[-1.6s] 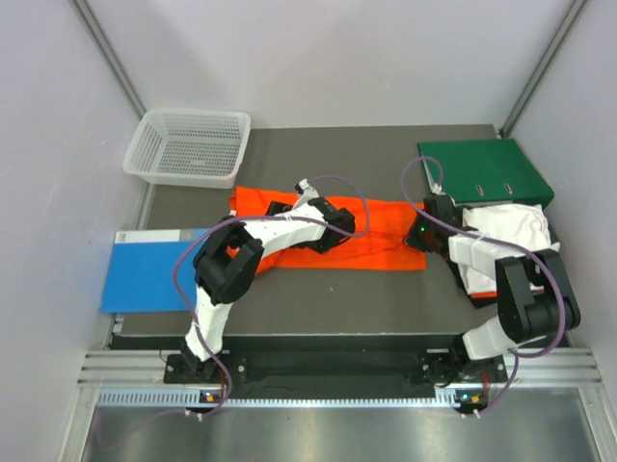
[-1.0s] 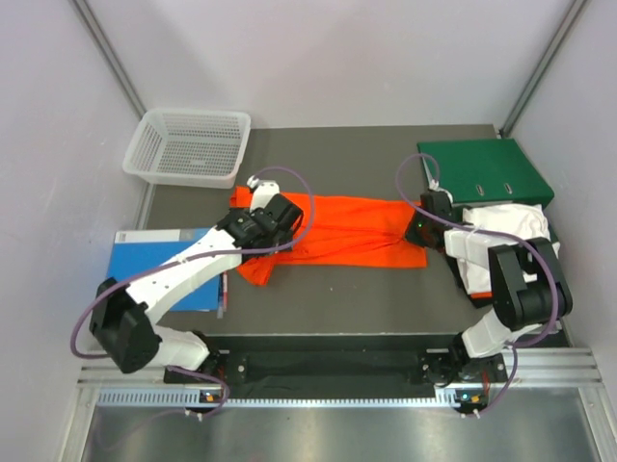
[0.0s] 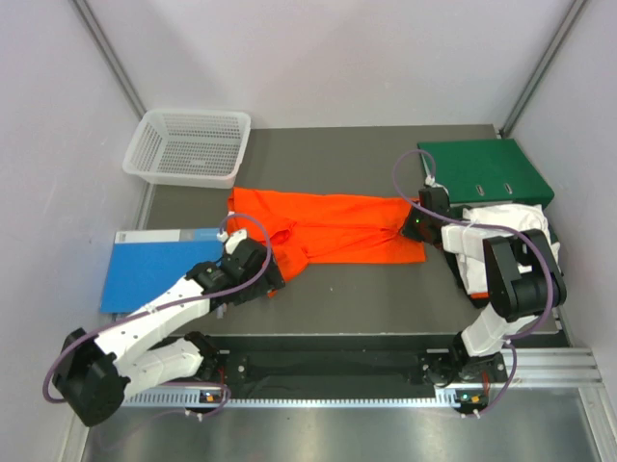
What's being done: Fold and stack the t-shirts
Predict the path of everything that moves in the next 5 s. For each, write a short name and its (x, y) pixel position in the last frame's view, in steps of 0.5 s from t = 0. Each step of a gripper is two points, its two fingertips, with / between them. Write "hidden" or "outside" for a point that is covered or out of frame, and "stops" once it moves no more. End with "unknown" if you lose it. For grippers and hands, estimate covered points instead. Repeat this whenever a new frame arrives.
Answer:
orange t-shirt: (317, 232) (317, 232) (317, 232) (318, 231) (322, 228) (327, 226) stops
robot's left gripper: (254, 294)/(283, 283) (257, 306)/(277, 296) (270, 293)/(270, 293) (254, 277)/(254, 277) (254, 247)/(254, 247) (251, 218)/(251, 218) (255, 210)/(255, 210) (255, 197)/(255, 197) (246, 200)/(275, 191) (251, 216)/(282, 207) (244, 245)/(275, 234)
robot's right gripper: (401, 231)/(401, 231) (401, 230)/(401, 230) (400, 230)/(400, 230) (401, 230)/(401, 230) (402, 231)/(402, 231) (404, 229)/(404, 229) (406, 229)/(406, 229) (397, 224)/(410, 230) (393, 221)/(419, 230) (387, 204)/(416, 208) (380, 193)/(410, 192)

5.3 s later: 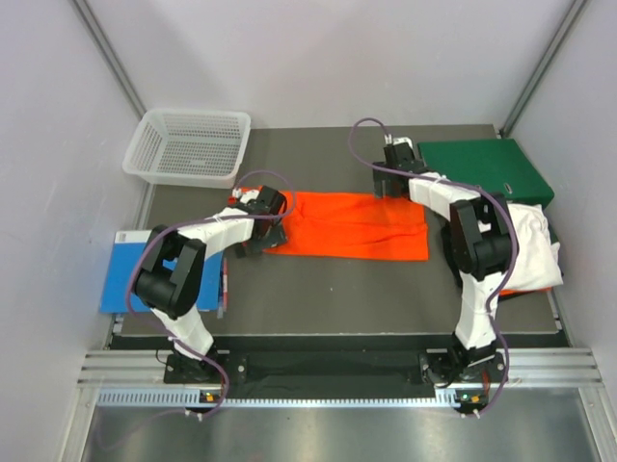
orange t-shirt: (330, 223) (331, 222) (345, 220) (342, 218) (334, 219) (323, 223) (323, 225) (325, 226) (321, 230) stops
robot's left gripper: (245, 254)/(275, 245) (248, 246)/(277, 238) (256, 225)/(285, 220) (260, 194)/(288, 190) (257, 210)/(286, 205) (273, 255)/(304, 249) (286, 298)/(309, 291) (323, 303)/(324, 303) (299, 309)/(300, 309) (281, 310)/(310, 300) (299, 311)/(299, 311)
robot's right gripper: (383, 193)/(409, 191) (400, 199)/(401, 199) (408, 217)/(408, 217) (403, 241)/(403, 241) (381, 255)/(381, 255) (359, 268)/(359, 268) (350, 261)/(379, 253) (377, 249)/(405, 252) (367, 274)/(391, 278) (352, 296)/(366, 301) (362, 313)/(362, 313)

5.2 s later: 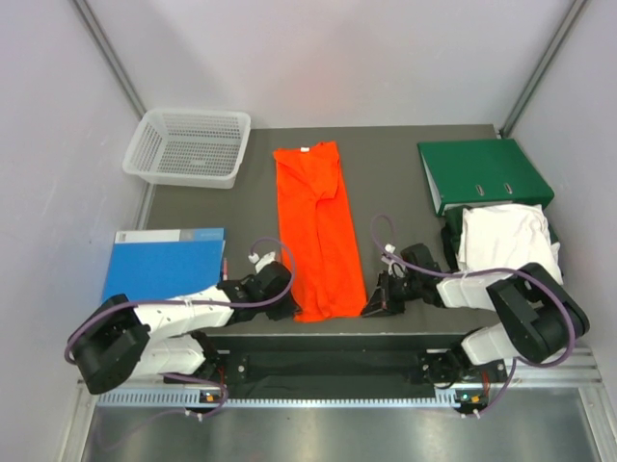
orange t-shirt: (318, 233) (315, 229) (314, 218) (313, 211) (312, 205) stops
robot's left gripper: (299, 311)/(299, 311) (291, 302)/(291, 302) (295, 271)/(295, 271) (292, 243)/(292, 243) (292, 224)/(292, 224) (270, 221)/(299, 214) (250, 226)/(281, 218) (246, 225)/(278, 217) (245, 232)/(276, 224) (259, 264)/(284, 255) (278, 256)/(287, 252)
robot's right gripper: (362, 314)/(362, 314) (360, 288)/(360, 288) (353, 252)/(353, 252) (340, 230)/(340, 230) (335, 214)/(335, 214) (338, 213)/(363, 214) (323, 223)/(323, 223) (302, 235)/(302, 235) (294, 196)/(294, 196) (341, 201)/(356, 201) (351, 242)/(364, 245)

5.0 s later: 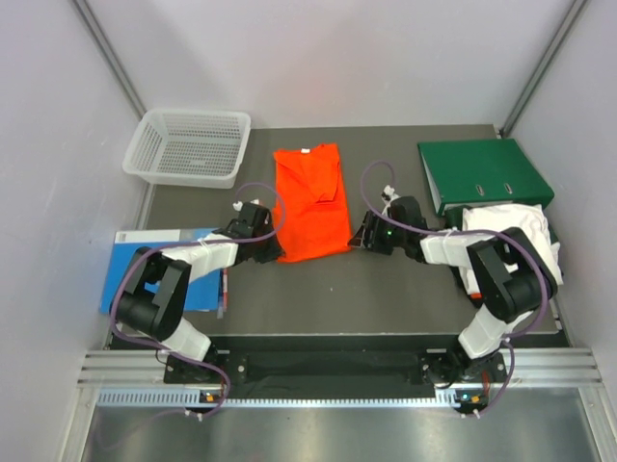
orange t-shirt: (310, 203) (310, 204) (315, 219) (316, 209) (315, 196) (314, 191) (313, 179) (314, 183) (314, 183) (313, 182) (308, 176)
robot's left gripper: (280, 256)/(285, 254) (282, 256)/(282, 255) (288, 268)/(289, 268) (289, 237)/(289, 237) (286, 198)/(286, 198) (283, 181)/(284, 181) (282, 161)/(282, 161) (260, 194)/(287, 184) (267, 179)/(292, 169) (278, 169)/(278, 169) (277, 149)/(293, 144)
robot's right gripper: (349, 243)/(362, 246) (342, 249)/(342, 249) (344, 266)/(344, 266) (347, 236)/(347, 236) (342, 194)/(342, 194) (337, 177)/(337, 177) (336, 151)/(337, 151) (345, 177)/(370, 180) (344, 189)/(367, 194) stops

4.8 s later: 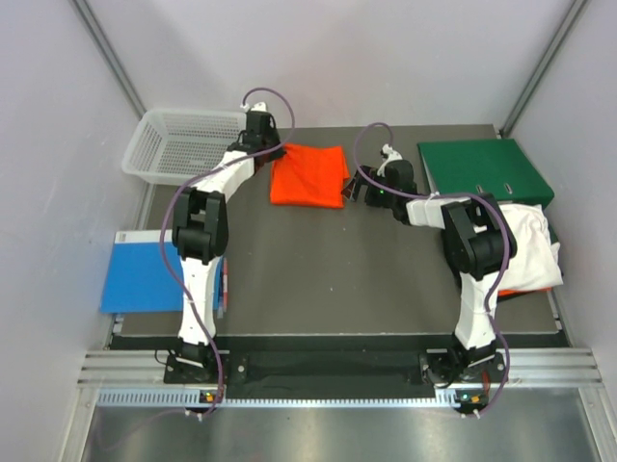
stack of folded t-shirts with white top: (503, 253) (503, 253) (503, 253) (503, 253) (503, 253) (503, 253) (488, 252) (444, 251) (425, 251) stops
robot's left gripper: (281, 152)/(281, 152) (266, 168)/(292, 160) (243, 160)/(274, 151) (254, 200)/(284, 192) (270, 204)/(300, 199) (271, 206)/(301, 201) (269, 208)/(299, 203) (260, 204)/(291, 199) (276, 195)/(307, 192) (310, 190)/(339, 189) (260, 214)/(291, 209)
robot's right gripper: (343, 192)/(366, 196) (339, 190)/(359, 196) (332, 179)/(352, 186) (373, 198)/(405, 196) (429, 247)/(447, 238) (454, 243)/(465, 238) (446, 240)/(446, 240) (381, 239)/(381, 239) (360, 236)/(388, 227) (413, 234)/(413, 234) (430, 222)/(430, 222)

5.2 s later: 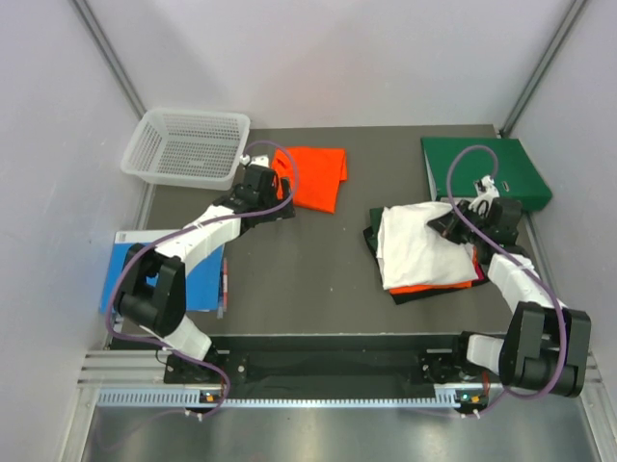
orange t-shirt: (307, 178) (307, 178) (307, 178) (307, 178) (307, 178) (307, 178) (307, 178) (307, 178) (299, 177) (320, 202) (348, 197)
robot's left gripper: (260, 215)/(291, 210) (259, 215)/(290, 210) (257, 214)/(288, 210) (258, 216)/(289, 211) (257, 213)/(288, 208) (262, 201)/(292, 197) (264, 189)/(293, 185) (261, 196)/(290, 193) (251, 172)/(284, 166) (237, 167)/(271, 160) (236, 177)/(269, 171)
robot's right gripper: (429, 223)/(429, 223) (431, 228)/(431, 228) (433, 217)/(433, 217) (415, 252)/(415, 252) (392, 225)/(407, 229) (354, 190)/(368, 196) (335, 179)/(349, 186) (322, 184)/(340, 190) (320, 184)/(320, 184) (346, 206)/(346, 206) (357, 183)/(357, 183)

